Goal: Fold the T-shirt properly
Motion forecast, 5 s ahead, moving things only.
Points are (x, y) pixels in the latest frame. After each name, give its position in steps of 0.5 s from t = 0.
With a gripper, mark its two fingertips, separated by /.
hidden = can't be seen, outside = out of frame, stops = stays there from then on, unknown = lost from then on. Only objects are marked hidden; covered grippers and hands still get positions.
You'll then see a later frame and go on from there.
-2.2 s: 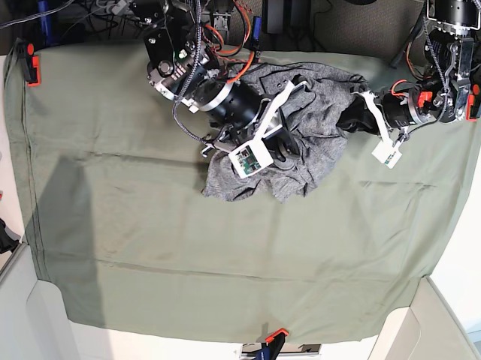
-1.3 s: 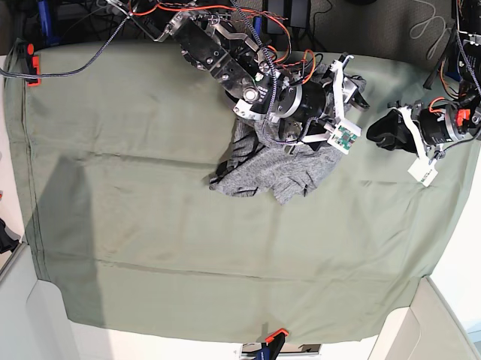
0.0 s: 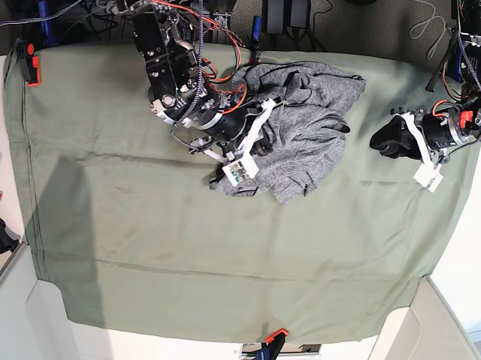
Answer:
robot's left gripper: (380, 149)/(369, 141) (409, 176)/(397, 170) (405, 171)/(395, 166) (403, 163)/(393, 158) (397, 155)/(386, 150) (395, 134)/(385, 129) (382, 146)/(372, 137) (379, 131)/(369, 122) (385, 122)/(375, 114) (385, 116)/(374, 108) (386, 114)/(376, 106)
robot's right gripper: (264, 157)/(263, 157) (349, 95)/(349, 95) (293, 176)/(292, 176) (250, 157)/(249, 157) (270, 184)/(270, 184) (300, 258)/(300, 258) (279, 209)/(279, 210) (282, 192)/(282, 193) (283, 171)/(283, 171) (289, 162)/(289, 162) (317, 203)/(317, 203)

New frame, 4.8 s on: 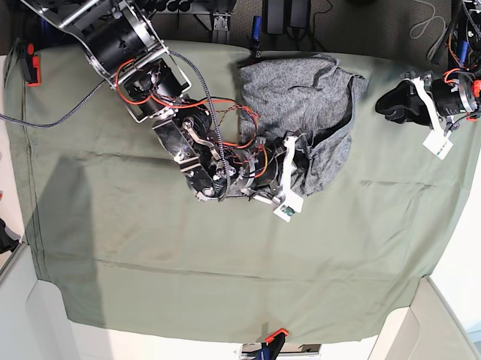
grey T-shirt: (295, 121) (294, 125) (294, 126) (293, 126) (292, 127) (293, 131) (291, 136) (290, 144) (288, 156) (292, 170) (304, 165)
robot's left gripper: (386, 115)/(375, 107) (386, 103)/(376, 96) (355, 66)/(354, 65) (319, 54)/(318, 53) (315, 67)/(314, 66) (322, 82)/(321, 81) (327, 111)/(327, 111) (326, 134)/(325, 133) (326, 162)/(325, 162) (321, 181)/(320, 181) (351, 174)/(350, 173)
robot's right gripper: (305, 169)/(305, 169) (325, 240)/(325, 240) (300, 236)/(300, 237) (283, 216)/(283, 216) (278, 208)/(278, 208) (276, 199)/(276, 199) (261, 194)/(261, 195) (256, 186)/(256, 186) (238, 205)/(237, 205) (238, 185)/(238, 185) (255, 154)/(254, 154)

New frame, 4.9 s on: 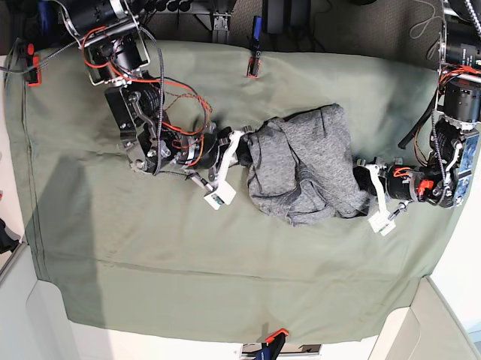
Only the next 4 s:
robot's left gripper: (346, 177)/(346, 177) (348, 163)/(347, 162) (373, 170)/(373, 169) (328, 164)/(327, 164) (313, 156)/(313, 156) (345, 160)/(344, 159) (354, 142)/(354, 141) (372, 58)/(371, 57) outside
robot's right gripper: (252, 161)/(252, 161) (263, 136)/(262, 136) (255, 149)/(255, 149) (287, 176)/(287, 176) (272, 167)/(272, 168) (252, 178)/(252, 179) (248, 162)/(247, 163) (165, 98)/(165, 98) (150, 19)/(149, 19)

